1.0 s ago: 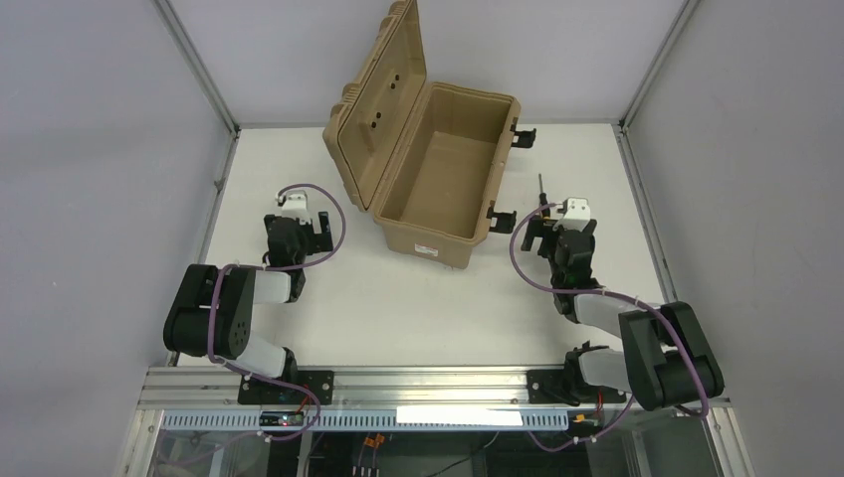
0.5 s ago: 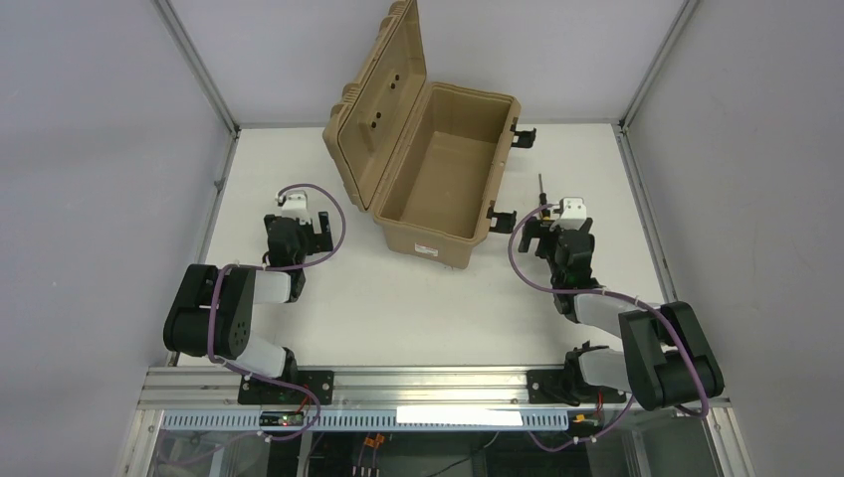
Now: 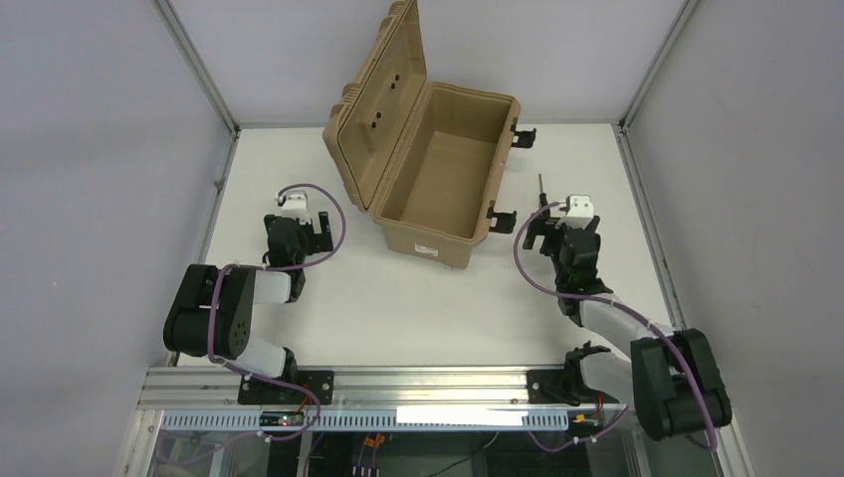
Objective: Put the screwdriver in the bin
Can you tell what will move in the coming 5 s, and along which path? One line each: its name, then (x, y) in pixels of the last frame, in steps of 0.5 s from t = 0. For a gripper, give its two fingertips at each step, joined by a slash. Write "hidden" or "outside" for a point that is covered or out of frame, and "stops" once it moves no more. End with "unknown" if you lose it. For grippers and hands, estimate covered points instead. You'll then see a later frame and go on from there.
black and yellow screwdriver: (543, 200) (543, 200) (543, 200) (543, 200) (543, 200) (543, 200) (543, 200) (543, 198) (551, 177) (579, 123) (584, 102)
right gripper: (526, 248)/(583, 252) (544, 208)/(610, 214) (569, 170)/(648, 175) (571, 160)/(654, 164) (549, 160)/(621, 163) (531, 180)/(588, 182) (524, 206)/(570, 208) (535, 209)/(551, 211) (545, 193)/(558, 195) (569, 146)/(583, 148) (572, 131)/(586, 134)

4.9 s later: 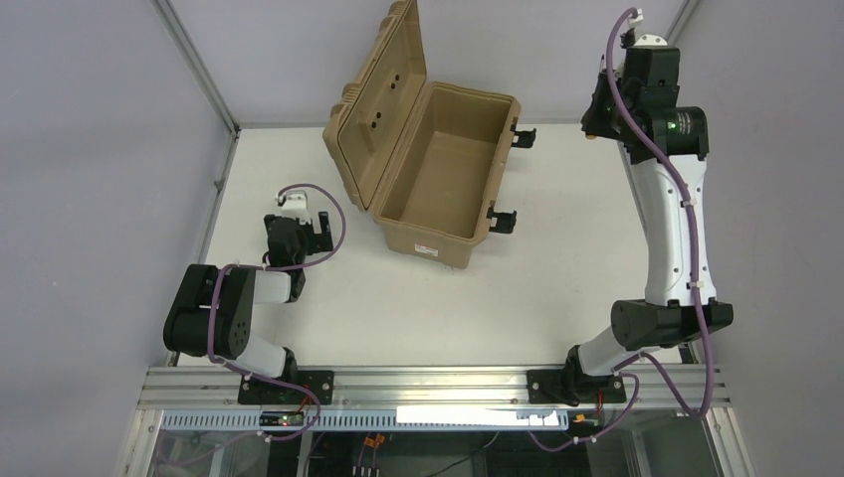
black and yellow screwdriver: (596, 101) (529, 106) hidden hidden (438, 161) (439, 183) (435, 192) stops
right gripper: (584, 130)/(597, 133) (521, 133)/(534, 135) (457, 138)/(470, 139) (433, 149)/(446, 152) (429, 183)/(442, 185) (432, 199)/(445, 201) (424, 203)/(454, 207) (417, 184)/(466, 189) (420, 145)/(481, 150) (440, 130)/(510, 132) (493, 118)/(569, 120)

